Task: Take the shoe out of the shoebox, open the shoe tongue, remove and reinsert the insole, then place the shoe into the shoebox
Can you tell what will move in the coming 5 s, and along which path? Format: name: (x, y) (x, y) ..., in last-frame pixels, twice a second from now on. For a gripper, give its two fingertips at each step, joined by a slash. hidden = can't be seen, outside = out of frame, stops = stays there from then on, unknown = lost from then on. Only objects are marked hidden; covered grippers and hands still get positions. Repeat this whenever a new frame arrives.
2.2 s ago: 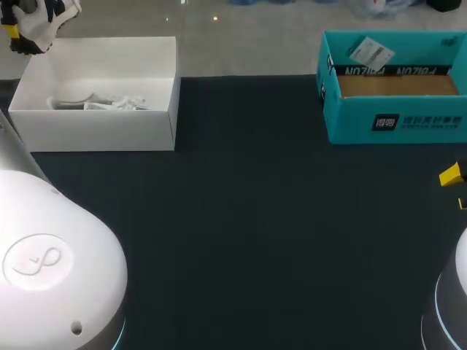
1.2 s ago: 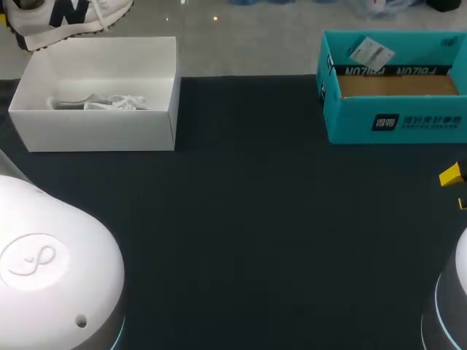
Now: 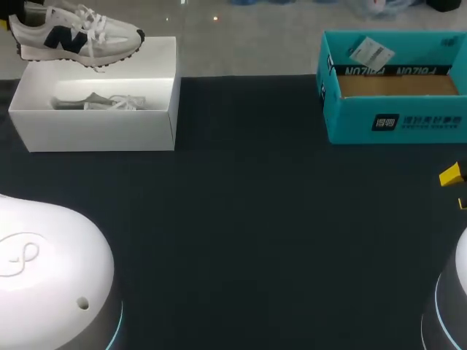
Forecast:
white sneaker with black logo: (77, 36) (84, 44) (91, 50) (93, 52) (95, 53) (98, 57) (104, 70) (108, 83) (109, 88) stops
robot's left gripper: (14, 28)/(8, 27) (27, 41)/(22, 40) (32, 41)/(26, 40) (32, 38)/(27, 37) (35, 39)/(29, 38) (45, 53)/(40, 53) (53, 68)/(48, 67) (56, 83)/(51, 83) (59, 91)/(54, 90) (66, 82)/(43, 78) (67, 65)/(34, 64)

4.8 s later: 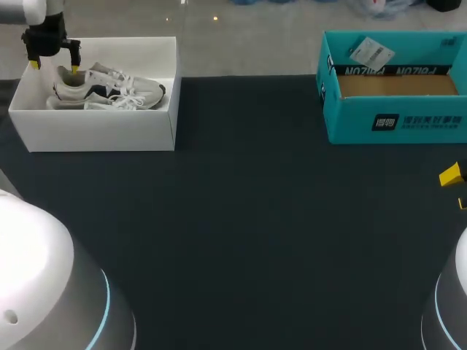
robot's left gripper: (73, 72)/(41, 68) (63, 59)/(29, 56) (62, 57)/(28, 53) (62, 57)/(28, 53) (55, 56)/(19, 53) (62, 80)/(27, 77) (61, 94)/(29, 91) (53, 102)/(35, 99) (55, 106)/(39, 103) (59, 114)/(43, 111) (59, 120)/(49, 119)

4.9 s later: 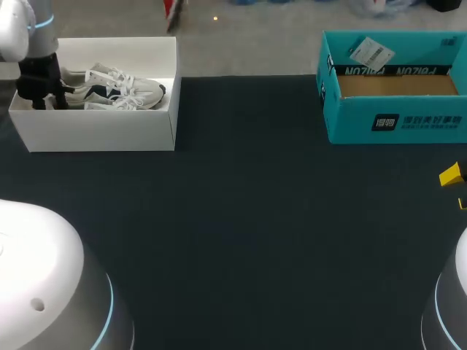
white sneaker with black logo: (104, 115) (105, 109) (104, 85) (97, 69) (98, 72) (97, 72) (97, 72) (97, 72) (109, 75) (124, 79) (157, 109)
robot's left gripper: (61, 120)/(47, 118) (55, 116)/(50, 115) (49, 91)/(44, 91) (39, 74)/(34, 73) (38, 75)/(32, 75) (38, 76)/(32, 75) (38, 76)/(32, 75) (38, 76)/(32, 75) (38, 76)/(32, 75) (63, 83)/(57, 82) (105, 115)/(98, 114)

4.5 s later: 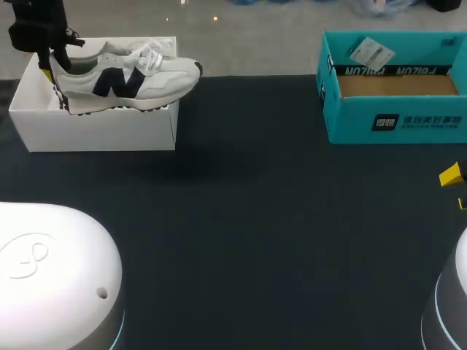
white sneaker with black logo: (124, 79) (157, 109) (189, 138) (201, 151) (214, 159) (245, 178) (264, 206) (274, 229) (282, 240) (286, 243) (286, 243)
robot's left gripper: (63, 83)/(57, 82) (105, 115)/(98, 114) (136, 137)/(129, 134) (131, 137)/(125, 135) (139, 144)/(132, 142) (170, 162)/(163, 160) (191, 187)/(184, 185) (207, 213)/(201, 211) (216, 229)/(210, 228) (241, 226)/(213, 223) (215, 211)/(175, 224)

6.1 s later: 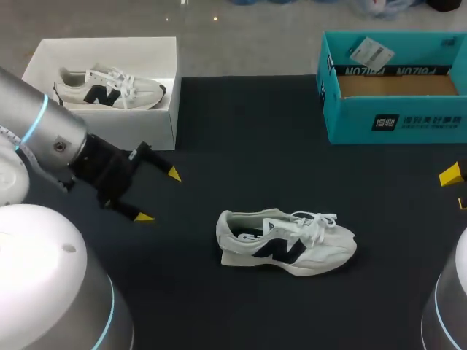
robot's left gripper: (177, 182)/(153, 216) (177, 170)/(168, 212) (176, 169)/(165, 211) (174, 165)/(165, 208) (174, 176)/(163, 215) (185, 192)/(181, 226) (190, 211)/(189, 244) (207, 218)/(207, 249) (227, 228)/(225, 258) (231, 228)/(232, 259) (235, 226)/(236, 257)

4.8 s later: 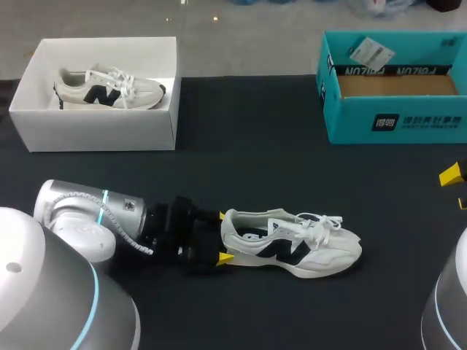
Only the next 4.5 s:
robot's right gripper: (441, 184)/(458, 204) (441, 184)/(458, 204) (441, 184)/(459, 204) (441, 184)/(458, 204) (441, 184)/(458, 204) (416, 187)/(440, 207) (351, 206)/(386, 218) (326, 224)/(367, 234) (316, 223)/(357, 230) (285, 224)/(328, 226)

